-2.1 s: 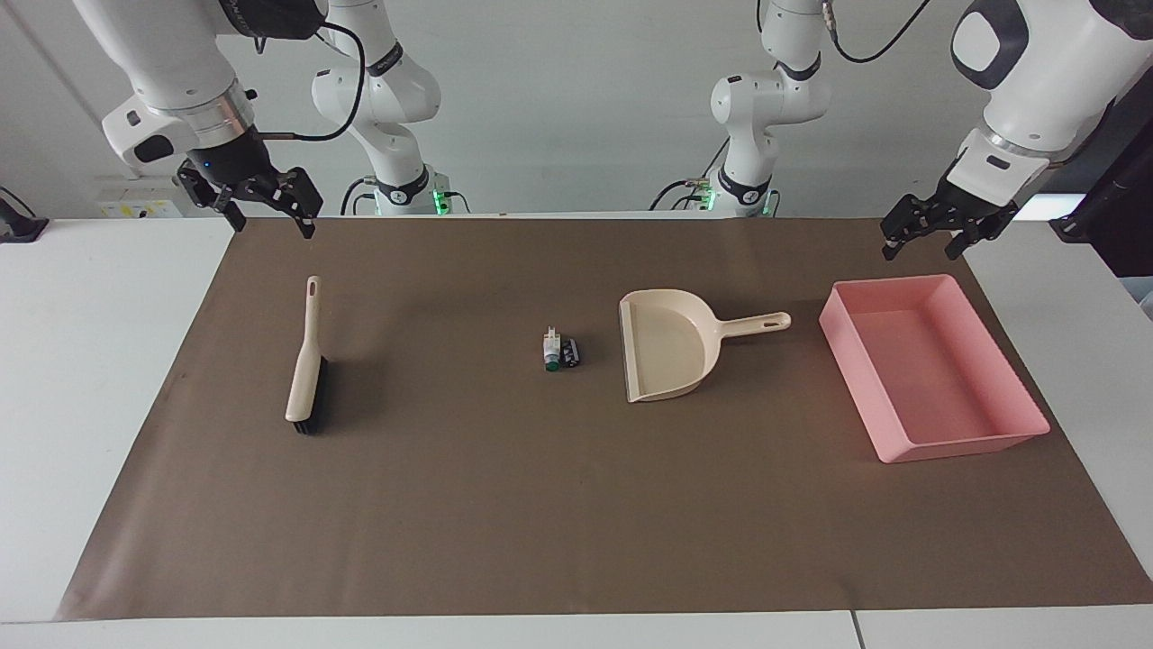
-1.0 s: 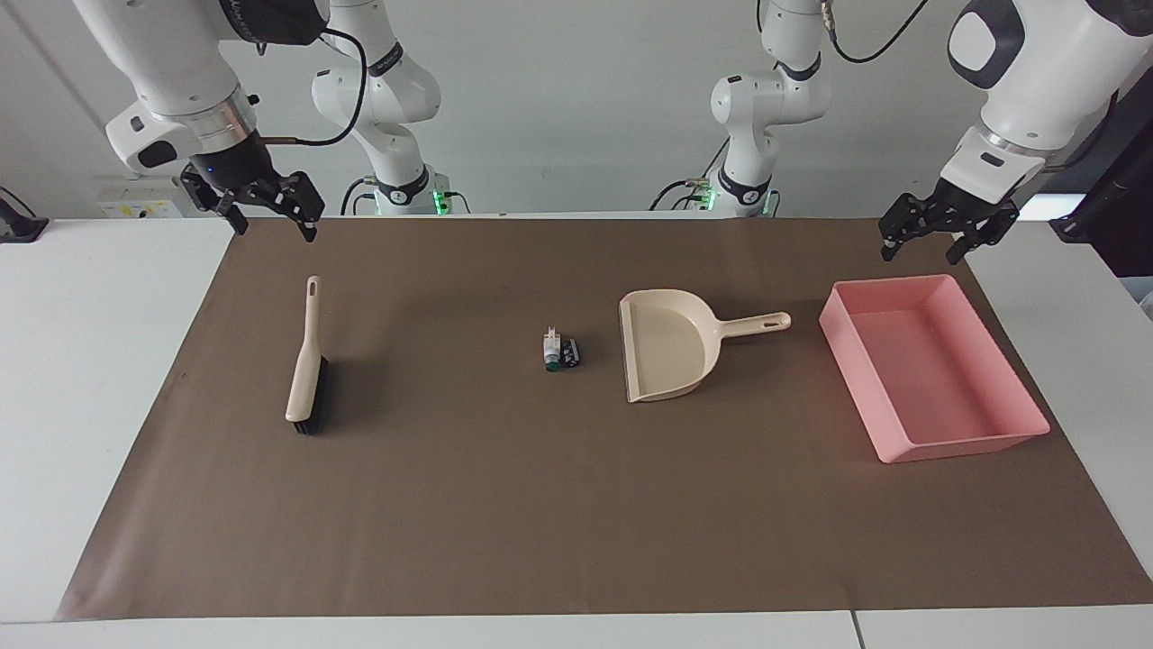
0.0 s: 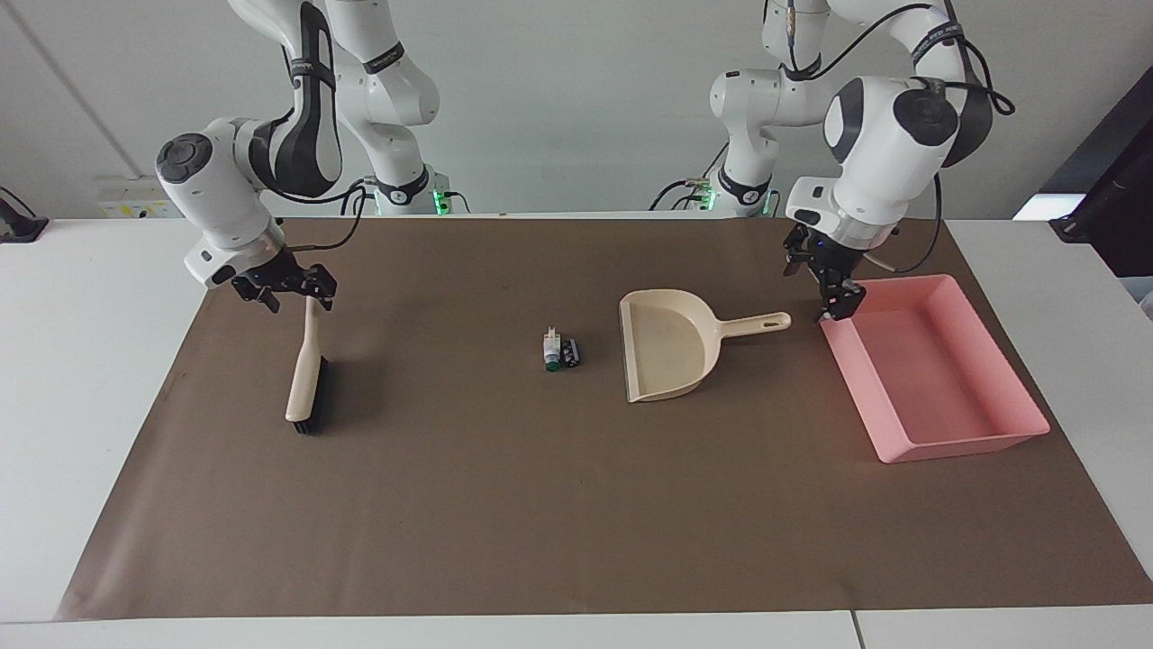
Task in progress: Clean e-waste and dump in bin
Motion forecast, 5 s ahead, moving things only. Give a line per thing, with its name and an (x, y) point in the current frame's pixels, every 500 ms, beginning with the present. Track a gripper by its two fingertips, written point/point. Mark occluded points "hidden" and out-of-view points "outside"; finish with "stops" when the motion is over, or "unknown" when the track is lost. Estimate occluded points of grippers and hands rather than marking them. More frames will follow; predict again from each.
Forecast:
beige hand brush: (308, 364) (308, 364) (308, 364) (314, 365) (328, 367) (415, 355) (486, 339) (524, 333) (564, 330) (607, 327) (623, 325)
white and green switch component: (551, 350) (551, 350) (551, 350) (551, 350) (551, 350) (551, 350) (551, 350) (552, 349) (579, 345) (625, 347) (646, 353)
black electronic component: (569, 353) (569, 353) (569, 353) (569, 353) (569, 353) (569, 353) (569, 353) (569, 353) (596, 348) (647, 341) (668, 344)
robot's left gripper: (791, 277)/(820, 319) (740, 301)/(755, 342) (732, 307)/(747, 345) (726, 313)/(740, 348) (728, 327)/(734, 340) (732, 318)/(738, 332) (714, 316)/(719, 330) stops
robot's right gripper: (278, 309)/(327, 307) (288, 314)/(334, 310) (293, 316)/(332, 313) (308, 318)/(321, 317) (322, 313)/(336, 312) (414, 302)/(428, 302) (490, 286)/(503, 286) (515, 284)/(528, 283) (547, 287)/(559, 286) (604, 281)/(616, 278) (606, 279)/(619, 277)

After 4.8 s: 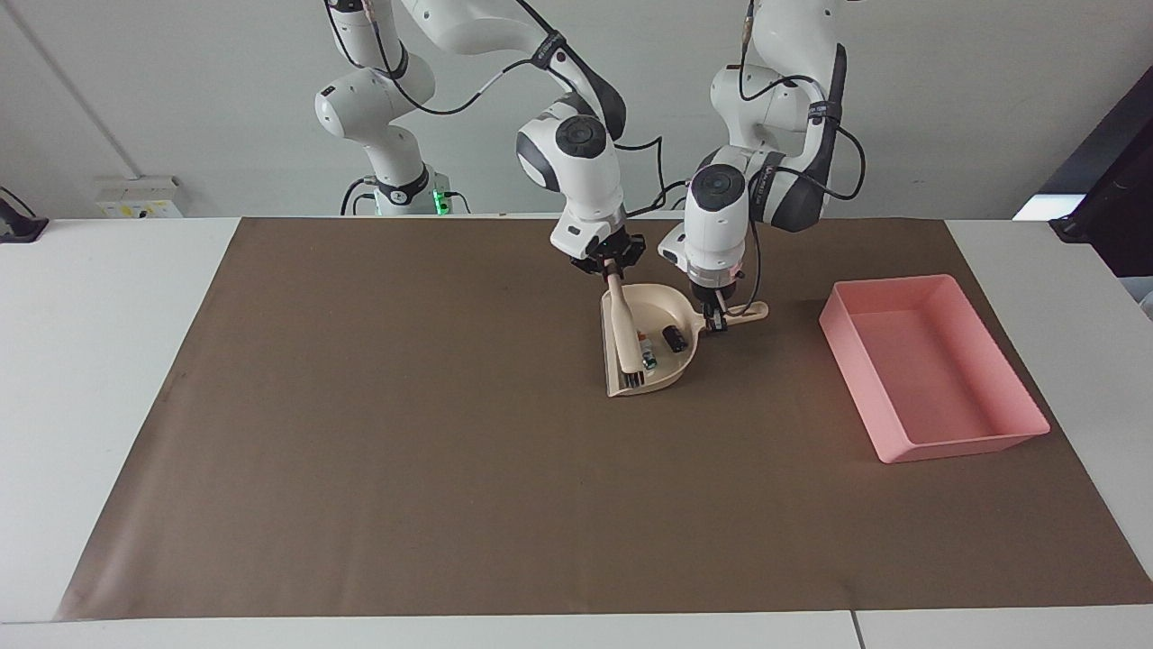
beige hand brush: (623, 326) (601, 326) (482, 332) (370, 348) (300, 365) (287, 368) (291, 364) stops
beige dustpan: (659, 337) (669, 337) (691, 336) (751, 330) (858, 319) (948, 327) (962, 337) (953, 328) (973, 306) (912, 306) (780, 325)
white and green switch component: (645, 353) (650, 353) (669, 349) (732, 344) (847, 335) (936, 342) (923, 366) (894, 385) stops
black electronic component: (674, 339) (667, 348) (689, 347) (754, 341) (875, 324) (974, 322) (944, 348) (892, 364) hidden hidden hidden
robot's left gripper: (709, 321)/(713, 334) (720, 327)/(723, 341) (737, 329)/(740, 343) (796, 316)/(801, 331) (925, 294)/(935, 309) (1023, 291)/(1038, 305) (1043, 307)/(1054, 323) (1022, 307)/(1028, 325) (1058, 269)/(1067, 286) (990, 277)/(998, 293) (837, 308)/(840, 324)
robot's right gripper: (607, 280)/(619, 278) (602, 270)/(614, 268) (508, 254)/(522, 254) (354, 291)/(368, 290) (306, 313)/(320, 313) (296, 315)/(309, 315) (296, 315)/(309, 315) (279, 311)/(321, 311) (279, 315)/(331, 315) (295, 288)/(354, 289) (232, 217)/(299, 223)

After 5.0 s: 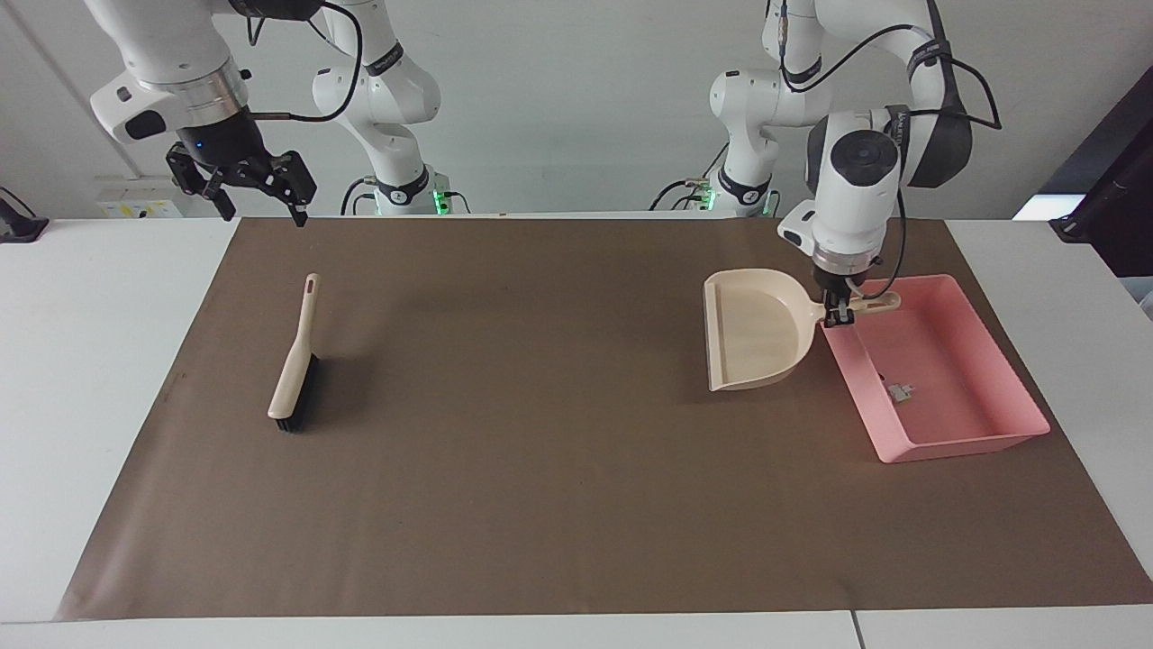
beige dustpan: (769, 326) (723, 348) stops
robot's left gripper: (828, 310)/(832, 325) (775, 341)/(777, 356) (771, 347)/(773, 361) (773, 337)/(778, 367) (803, 295)/(837, 330) (809, 306)/(862, 313) (866, 286)/(924, 286) (899, 237)/(961, 236) stops

